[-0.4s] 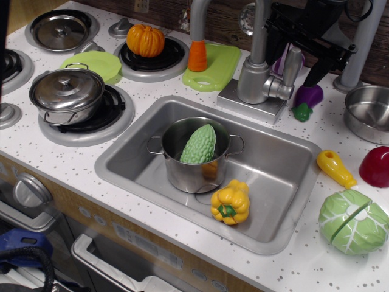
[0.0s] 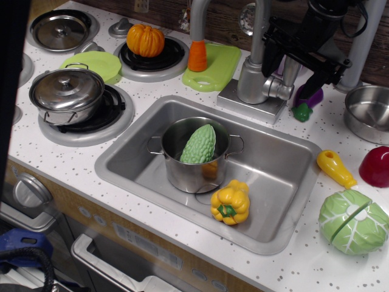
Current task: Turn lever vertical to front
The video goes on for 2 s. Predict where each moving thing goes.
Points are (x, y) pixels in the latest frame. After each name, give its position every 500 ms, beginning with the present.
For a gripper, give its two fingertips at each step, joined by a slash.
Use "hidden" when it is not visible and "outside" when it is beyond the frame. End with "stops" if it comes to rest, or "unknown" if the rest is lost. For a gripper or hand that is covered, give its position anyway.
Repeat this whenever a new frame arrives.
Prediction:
silver faucet lever: (289, 75) (289, 75) (289, 75) (286, 81) (280, 92)
black robot gripper: (266, 75)/(303, 98) (276, 56)/(311, 78) (282, 56)/(307, 72) (275, 73)/(296, 85) (264, 98)/(285, 108)

